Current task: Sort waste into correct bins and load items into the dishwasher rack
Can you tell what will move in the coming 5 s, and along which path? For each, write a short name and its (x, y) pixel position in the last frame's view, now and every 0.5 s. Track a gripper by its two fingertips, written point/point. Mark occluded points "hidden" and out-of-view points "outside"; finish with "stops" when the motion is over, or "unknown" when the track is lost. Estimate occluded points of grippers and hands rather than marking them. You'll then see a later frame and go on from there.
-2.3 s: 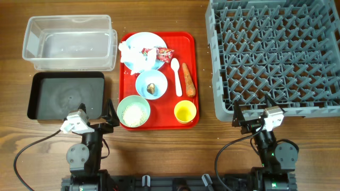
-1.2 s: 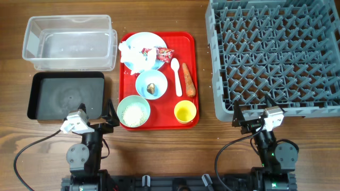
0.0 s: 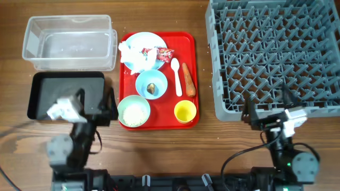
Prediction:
crumpled white napkin: (137, 58) (137, 58) (138, 59) (142, 59) (110, 36) (81, 42) (79, 44) stops
red snack wrapper: (159, 54) (159, 54) (159, 54) (159, 57) (127, 35) (100, 38) (94, 41) stops
light blue plate: (144, 52) (144, 52) (144, 52) (151, 52) (155, 51) stops
light blue bowl: (151, 84) (151, 84) (151, 84) (151, 84) (151, 84) (151, 84) (151, 84) (151, 84) (151, 84) (149, 77) (86, 95)
brown food scrap: (151, 88) (151, 88) (151, 88) (151, 88) (151, 88) (151, 88) (151, 88) (151, 88) hidden hidden (67, 101)
robot's left gripper: (84, 90)/(111, 89) (114, 28)/(143, 26) (134, 59)/(156, 52) (148, 53)/(148, 53) (118, 17)/(118, 17) (66, 31)/(70, 27) (61, 22)/(68, 17) (119, 57)/(143, 52) (163, 77)/(181, 83) (167, 83)/(167, 83) (82, 78)/(82, 78)
robot's right gripper: (247, 91)/(281, 84) (238, 49)/(266, 44) (229, 59)/(253, 56) (229, 60)/(253, 58) stops

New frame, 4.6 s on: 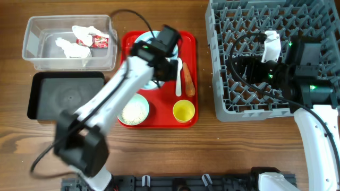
light blue bowl: (149, 75) (71, 100) (73, 93) (65, 88) (60, 88) (98, 76) (138, 64) hidden (141, 79) stops
brown food scrap: hidden (67, 101) (70, 98) hidden (76, 102) (75, 106) (75, 110) hidden (75, 110) (75, 110) hidden
mint green bowl: (133, 110) (133, 110) (133, 110) (133, 110) (133, 110) (133, 110) (133, 110) (133, 110) (133, 110) (133, 110) (116, 103)
white rice: (133, 114) (133, 114) (133, 114) (133, 114) (133, 114) (133, 114) (133, 114) (133, 114) (133, 114) (133, 114) (116, 108)
robot's left gripper: (166, 74)/(166, 74) (80, 84)/(80, 84) (77, 81)/(77, 81) (61, 79)/(61, 79) (46, 81)/(46, 81) (94, 59)/(94, 59) (158, 78)/(158, 78) (139, 73)/(159, 78) (140, 93)/(159, 101) (147, 112)/(147, 112) (142, 100)/(142, 100)

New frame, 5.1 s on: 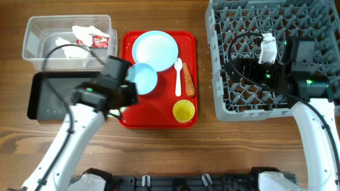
mint green bowl: (112, 102) (76, 93) (57, 80) (50, 82) (64, 86) (122, 98) (137, 106) stops
white rice: (112, 107) (74, 101) (65, 101) (58, 103) stops
yellow cup: (184, 111) (184, 111) (184, 111) (184, 111) (184, 111) (184, 111) (184, 111) (184, 111) (181, 99) (177, 76) (175, 63)
robot's left gripper: (131, 96)/(131, 96) (84, 84)/(84, 84) (54, 74)/(54, 74) (41, 76)/(41, 76) (43, 77)/(43, 77) (144, 100)/(144, 100) (145, 110)/(157, 113) (158, 92)/(173, 97) (180, 108)/(180, 108) (164, 66)/(164, 66) (167, 50)/(167, 50)
robot's right gripper: (225, 66)/(248, 65) (225, 66)/(248, 65) (225, 66)/(248, 65) (225, 66)/(248, 65) (225, 66)/(248, 66) (225, 66)/(248, 66) (225, 66)/(248, 65) (226, 63)/(248, 64) (226, 63)/(248, 64) (220, 64)/(240, 63) (189, 62)/(198, 45)

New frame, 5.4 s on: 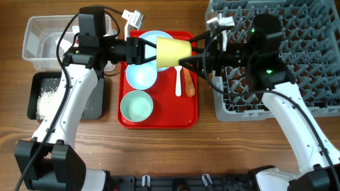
light blue bowl: (141, 74) (141, 74) (141, 74) (141, 74) (141, 74) (141, 74) (141, 74) (187, 39) (222, 13) hidden hidden
yellow cup: (173, 52) (185, 44) (235, 71) (238, 98) stops
robot's left gripper: (167, 53)/(167, 53) (167, 54)/(167, 54) (154, 59)/(164, 55) (135, 65)/(151, 60) (134, 66)/(150, 61) (122, 71)/(143, 67) (85, 83)/(107, 69) stops
robot's right gripper: (179, 62)/(182, 46) (182, 56)/(185, 44) (238, 69)/(253, 72) (234, 95)/(252, 96) (224, 66)/(252, 67) (176, 51)/(200, 46) (151, 73)/(159, 72) (163, 72)/(163, 72) (274, 2)/(274, 2) outside (251, 14)/(251, 14)

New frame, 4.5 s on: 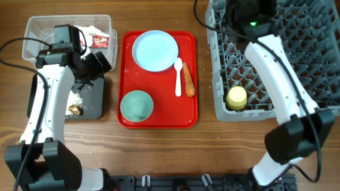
mint green bowl: (137, 106) (137, 106) (137, 106) (137, 106) (137, 106) (144, 97) (156, 81) (180, 64) (224, 48) (249, 50) (254, 54)
robot's right gripper: outside (251, 14)/(251, 14) (250, 18)/(250, 18) (216, 37)/(236, 22) (160, 61)/(178, 51) (147, 101)/(158, 101) (162, 94)/(162, 94) (217, 54)/(217, 54) (255, 47)/(256, 47) (263, 45)/(263, 45) (259, 47)/(259, 46)

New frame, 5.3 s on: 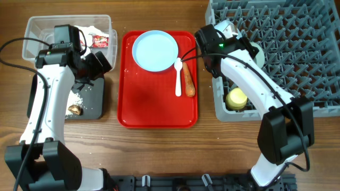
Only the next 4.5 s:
light blue plate: (155, 51) (155, 51) (155, 51) (154, 52) (155, 54) (181, 48) (241, 30) (281, 23) (261, 39) (260, 38)
mint green bowl: (252, 56) (234, 70) stops
robot's right gripper: (257, 50)/(257, 50) (224, 68)/(237, 47) (154, 54)/(174, 39) (170, 45)/(180, 43) (175, 47)/(175, 47) (180, 50)/(180, 50) (231, 22)/(231, 22) (305, 22)/(305, 22) (256, 29)/(283, 14) (176, 49)/(201, 42)

